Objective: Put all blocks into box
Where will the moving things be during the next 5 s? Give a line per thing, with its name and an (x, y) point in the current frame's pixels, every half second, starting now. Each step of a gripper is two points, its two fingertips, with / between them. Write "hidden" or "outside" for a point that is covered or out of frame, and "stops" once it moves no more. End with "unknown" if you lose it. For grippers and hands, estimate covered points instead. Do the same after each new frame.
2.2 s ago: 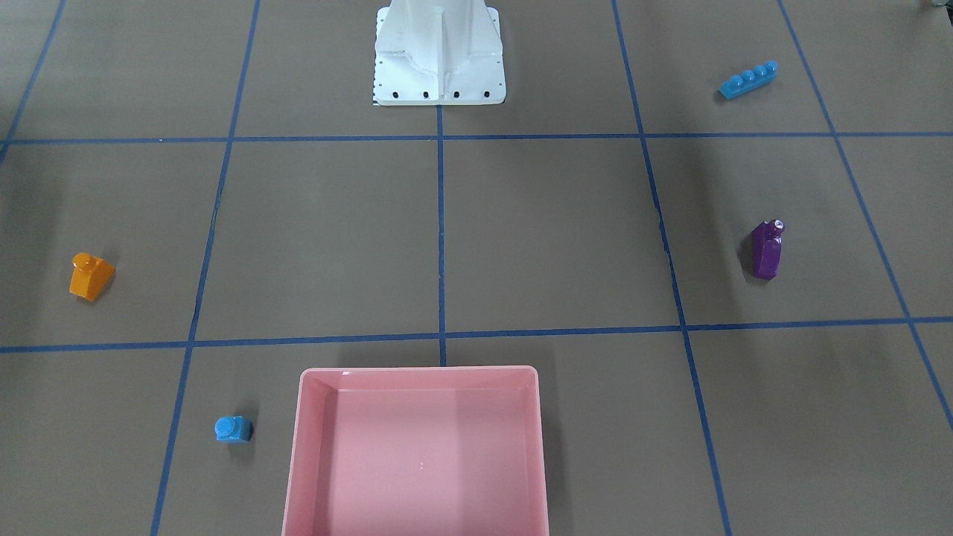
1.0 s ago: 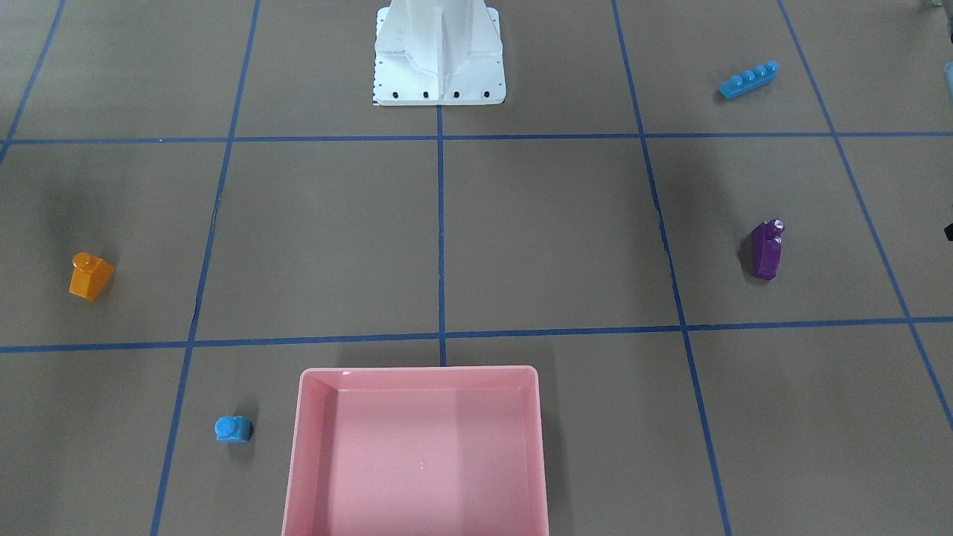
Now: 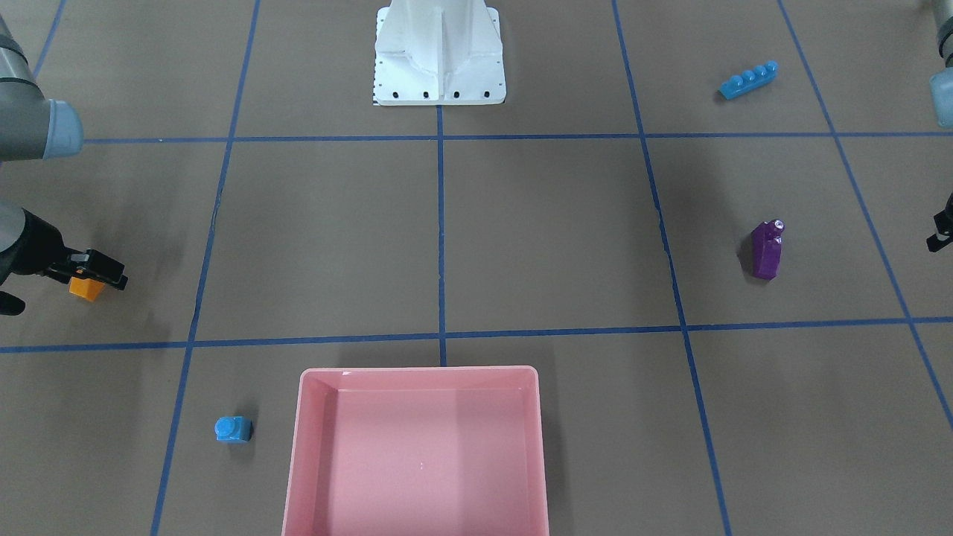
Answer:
orange block: (91, 277) (91, 277) (93, 279) (117, 310) (141, 341) (167, 373) (242, 412) (318, 452) (367, 466) (397, 459) (415, 456)
purple block: (767, 249) (767, 249) (767, 249) (767, 249) (767, 249) (767, 249) (767, 249) (767, 249) (763, 250) (757, 252) (736, 280)
robot's left gripper: outside/(933, 248) outside/(932, 249) outside/(931, 248) outside/(922, 256) (896, 268)/(843, 265) (836, 263)/(785, 257) (809, 259)/(760, 251) (796, 258)/(756, 251) (783, 256)/(766, 253) (775, 246)/(757, 244) (767, 272)/(744, 271)
robot's right gripper: (122, 285)/(70, 280) (109, 278)/(58, 271) (110, 283)/(71, 277) (101, 283)/(81, 281) (98, 302)/(75, 302) (188, 374)/(159, 373) (296, 432)/(265, 433) (357, 457)/(328, 461) (382, 462)/(340, 468) (386, 462)/(306, 473) (294, 453)/(214, 471)

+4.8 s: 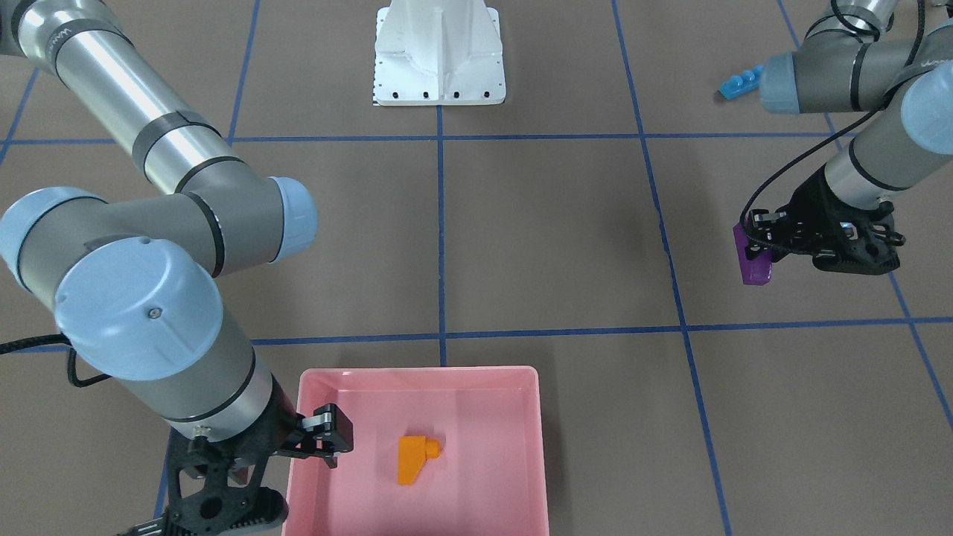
purple block: (753, 253) (706, 327) (659, 401) (608, 459) (542, 485) (489, 494) (478, 495) (466, 496) stops
small blue block: hidden hidden (232, 430) (232, 430) (232, 430) (231, 432) (227, 438) (223, 444) (268, 451) (322, 457) (370, 466)
robot's left gripper: (770, 258)/(749, 256) (737, 314)/(712, 316) (682, 412)/(654, 417) (638, 470)/(609, 475) (548, 492)/(521, 497) (502, 487)/(472, 491) (501, 475)/(426, 484) (523, 422)/(441, 433) (648, 353)/(572, 351) (745, 256)/(680, 247) (807, 166)/(747, 157)
robot's right gripper: (330, 459)/(249, 474) (257, 447)/(183, 467) (252, 432)/(184, 451) (257, 424)/(192, 443) (254, 423)/(190, 440) (251, 425)/(195, 440) (238, 433)/(214, 439) (237, 446)/(211, 452) (296, 459)/(268, 463) (374, 459)/(346, 463) (383, 468)/(355, 472)

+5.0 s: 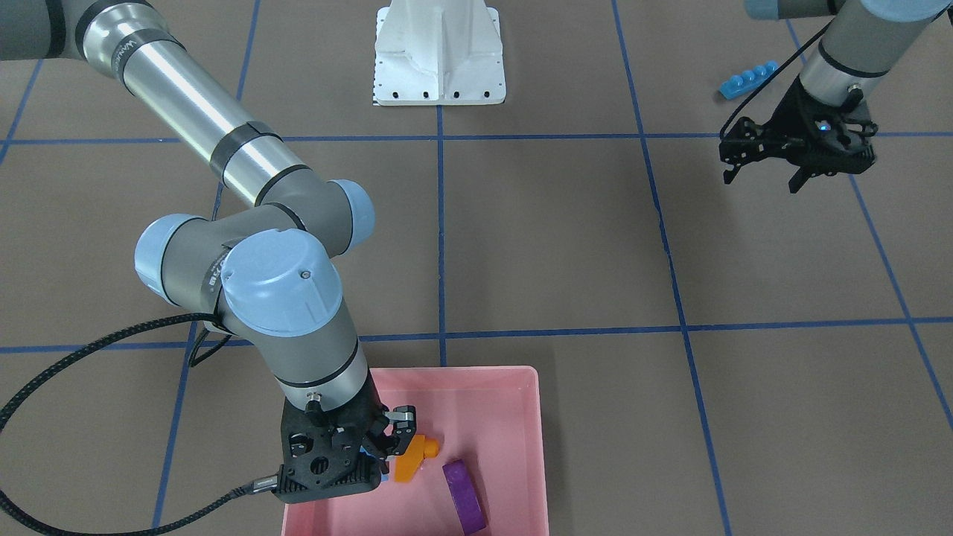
small blue block: (371, 463) (359, 491) (351, 509) stops
long blue block: (748, 80) (748, 80) (748, 80) (748, 80) (748, 80) (748, 80) (748, 80) (747, 80) (742, 79) (736, 78) (728, 81)
robot's left gripper: (801, 173)/(742, 164) (842, 122)/(786, 109) (839, 83)/(790, 66) (810, 78)/(765, 61) (777, 78)/(735, 62) (772, 92)/(732, 76) (772, 92)/(732, 76) (766, 87)/(728, 71) (758, 83)/(727, 70) (746, 74)/(732, 71) (753, 48)/(739, 45)
robot's right gripper: (383, 467)/(356, 472) (383, 472)/(339, 478) (388, 465)/(314, 475) (372, 450)/(299, 461) (361, 443)/(289, 454) (356, 405)/(279, 413) (321, 335)/(234, 339) (290, 317)/(202, 321) (206, 285)/(114, 291) (82, 246)/outside (5, 198)/outside

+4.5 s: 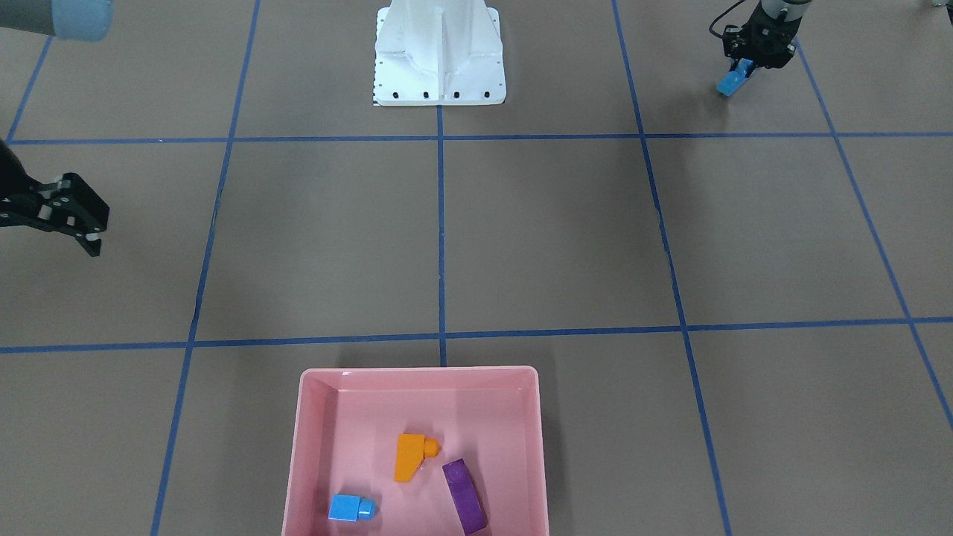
orange block: (415, 456) (415, 456) (415, 456) (415, 456) (415, 456) (415, 456) (415, 456) (415, 456) (415, 456) (415, 456) (391, 452)
long blue block: (736, 77) (727, 81) (718, 85) (709, 89) (669, 172) (633, 240) (598, 305) (566, 365) (553, 391) (540, 416) (494, 431)
robot's left gripper: (746, 72)/(733, 69) (754, 47)/(739, 44) (746, 43)/(732, 40) (711, 103)/(698, 99) (680, 175)/(664, 172) (633, 258)/(614, 257) (608, 290)/(587, 290) (579, 346)/(556, 348) (561, 392)/(537, 395) (537, 431)/(511, 436) (468, 458)/(443, 462)
robot's right gripper: (73, 243)/outside (2, 194)/outside outside outside outside outside outside outside outside outside outside

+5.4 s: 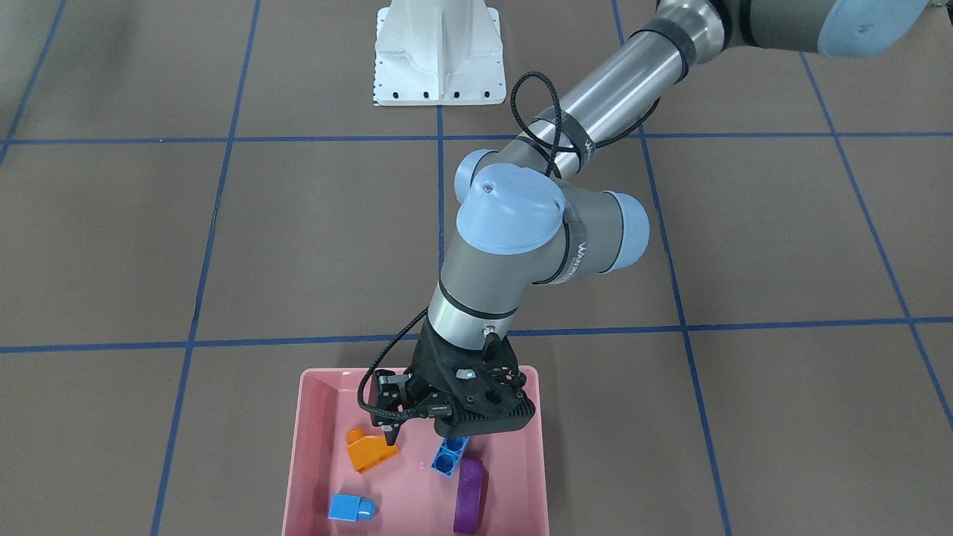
orange block: (371, 450) (346, 437) (337, 432) stops
long blue block: (457, 441) (474, 442) stops
green block: hidden hidden hidden (16, 301) (144, 352) (275, 404) (379, 446) (390, 450) (401, 454) stops
robot's left gripper: (448, 431)/(392, 437) (461, 408)/(390, 410) (568, 382)/(507, 385) (697, 351)/(646, 353) (773, 312)/(726, 309) (835, 283)/(787, 275) (871, 285)/(821, 280) (909, 285)/(856, 284) outside/(936, 261) outside outside
robot's right gripper: outside outside outside (48, 312)/(13, 314) (273, 410)/(243, 411) (345, 433)/(316, 435) (361, 435)/(283, 447) (234, 426)/(146, 442) (34, 366)/outside outside outside

